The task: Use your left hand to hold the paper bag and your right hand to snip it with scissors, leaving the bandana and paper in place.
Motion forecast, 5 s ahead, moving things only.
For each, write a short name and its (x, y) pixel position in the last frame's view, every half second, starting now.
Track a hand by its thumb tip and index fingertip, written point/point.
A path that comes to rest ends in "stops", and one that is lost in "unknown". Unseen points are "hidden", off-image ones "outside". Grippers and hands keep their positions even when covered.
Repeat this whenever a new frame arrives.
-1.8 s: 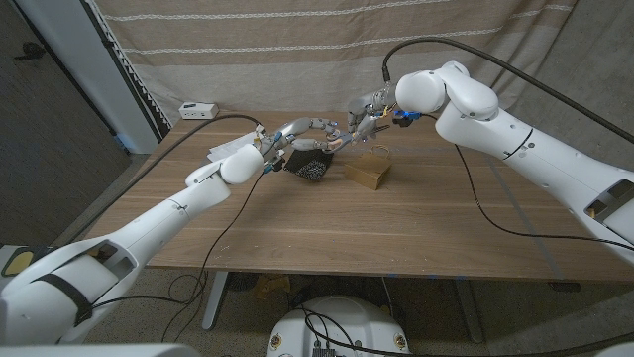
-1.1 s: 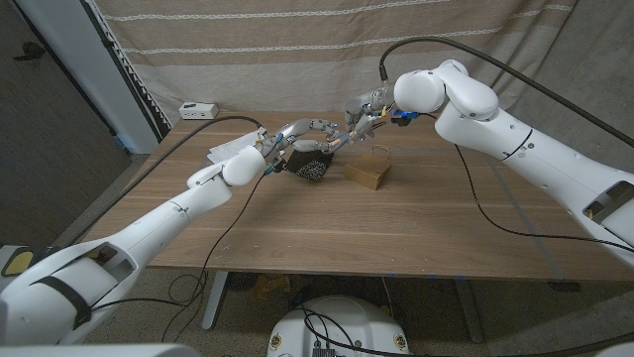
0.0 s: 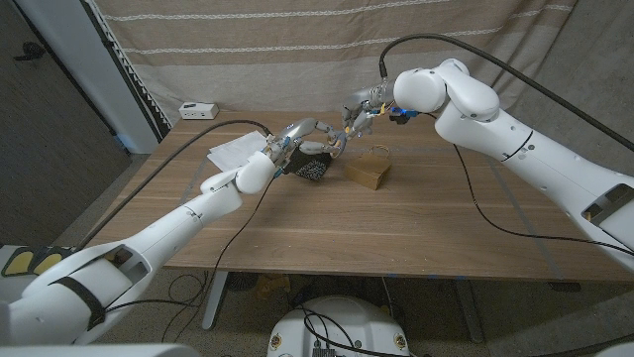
left hand: (335, 150)/(336, 138) (337, 147)/(337, 135) (338, 146)/(338, 135) (339, 145)/(340, 135) (340, 144)/(341, 135) (340, 144)/(341, 135) (342, 144)/(342, 134) (341, 143)/(342, 132) stops
right hand: (351, 133)/(346, 125) (353, 132)/(348, 125) (353, 131)/(349, 124) (353, 129)/(349, 123) (354, 129)/(350, 122) (353, 129)/(350, 122) (352, 129)/(349, 121) (347, 127)/(344, 119) (350, 125)/(347, 117) (354, 122)/(353, 112) (358, 118)/(359, 105)

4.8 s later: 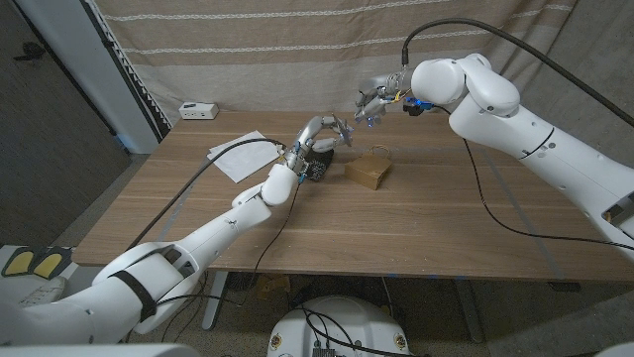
gray and orange scissors: (343, 129) (335, 127) (333, 125) (338, 123) (343, 121) (343, 119) (339, 117) (333, 114) (324, 112) (315, 110) (305, 109)
left hand: (344, 140)/(345, 129) (341, 138)/(343, 126) (341, 137)/(344, 126) (345, 138)/(346, 127) (348, 140)/(349, 129) (348, 140)/(349, 129) (344, 139)/(346, 128) (339, 135)/(342, 126) (334, 132)/(337, 123) (328, 130)/(333, 120) (321, 127)/(326, 118)

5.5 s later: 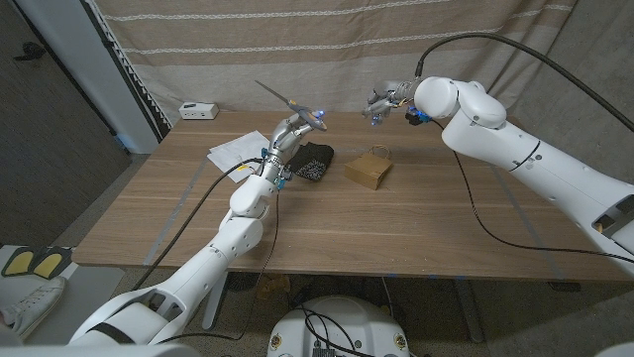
left hand: (314, 124)/(320, 114) (312, 124)/(319, 113) (313, 124)/(321, 112) (315, 125)/(324, 114) (317, 126)/(325, 115) (317, 125)/(324, 110) (316, 125)/(326, 104) (314, 121)/(326, 103) (311, 116)/(327, 101) (305, 109)/(326, 98) (300, 103)/(325, 96)

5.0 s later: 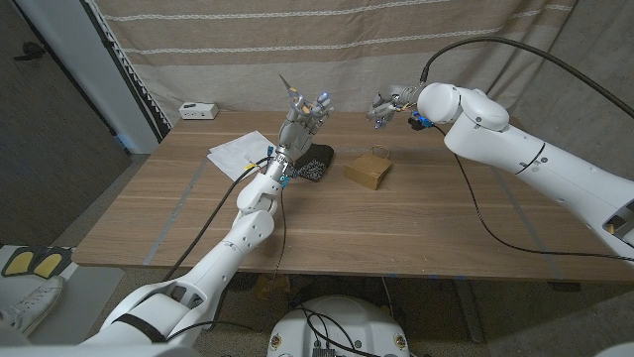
gray and orange scissors: (296, 98) (292, 96) (289, 92) (294, 93) (293, 104) (290, 104) (294, 91) (299, 83) (303, 82) (301, 85) (296, 89)
left hand: (300, 103)/(325, 96) (300, 105)/(324, 94) (302, 107)/(325, 93) (301, 104)/(326, 94) (300, 106)/(324, 94) (301, 109)/(324, 95) (304, 108)/(326, 98) (306, 108)/(326, 102) (309, 111)/(321, 106) (307, 113)/(318, 107) (302, 114)/(311, 108)

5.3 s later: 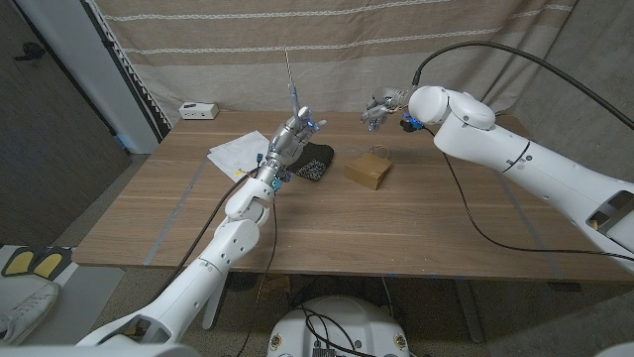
gray and orange scissors: (293, 92) (294, 97) (295, 101) (295, 106) (297, 112) (296, 115) (298, 121) (300, 127) (300, 132) (301, 139) (302, 145)
left hand: (299, 115)/(307, 109) (299, 119)/(306, 110) (299, 123)/(304, 110) (299, 127)/(303, 111) (301, 134)/(305, 113) (300, 138)/(305, 114) (302, 142)/(307, 117) (303, 146)/(308, 120) (304, 151)/(308, 122) (305, 157)/(309, 126) (304, 162)/(310, 129)
right hand: (363, 120)/(368, 107) (368, 115)/(374, 102) (372, 109)/(380, 98) (377, 104)/(386, 93) (384, 105)/(393, 94) (383, 104)/(392, 93) (382, 105)/(391, 94) (381, 105)/(390, 94) (381, 105)/(390, 94) (383, 105)/(392, 94) (386, 105)/(396, 93)

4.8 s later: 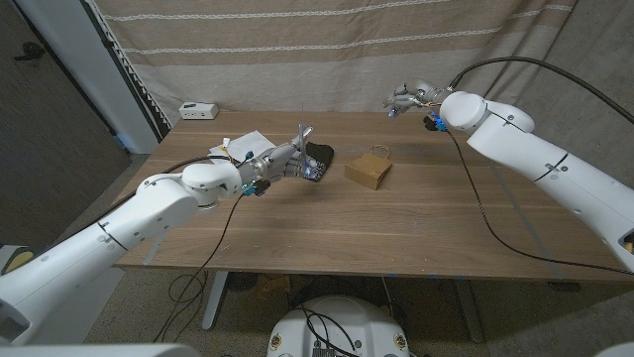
left hand: (305, 162)/(311, 128) (303, 164)/(308, 131) (304, 166)/(310, 134) (305, 165)/(312, 135) (306, 166)/(314, 136) stops
right hand: (385, 105)/(395, 93) (386, 104)/(396, 93) (387, 103)/(397, 92) (389, 103)/(398, 92) (389, 107)/(399, 96) (386, 118)/(395, 108) (383, 131)/(389, 121) (379, 143)/(386, 131) (374, 153)/(386, 138) (370, 160)/(380, 145) (368, 165)/(374, 149)

